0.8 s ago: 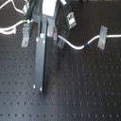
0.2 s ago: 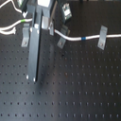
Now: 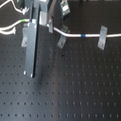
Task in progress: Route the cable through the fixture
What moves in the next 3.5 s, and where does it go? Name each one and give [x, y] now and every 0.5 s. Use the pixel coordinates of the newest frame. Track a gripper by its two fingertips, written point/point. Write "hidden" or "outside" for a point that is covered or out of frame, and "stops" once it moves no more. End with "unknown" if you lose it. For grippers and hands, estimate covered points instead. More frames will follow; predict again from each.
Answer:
white cable with colored bands: [58, 31] [61, 31] [62, 31] [61, 29] [60, 26] [64, 25] [64, 22] [64, 22]
robot gripper: [51, 32]/[51, 28] [55, 32]/[55, 28] [58, 32]/[58, 28] [56, 30]/[56, 26] [55, 27]/[55, 23] [59, 26]/[59, 22] [61, 24]/[60, 19] [60, 24]/[60, 20]

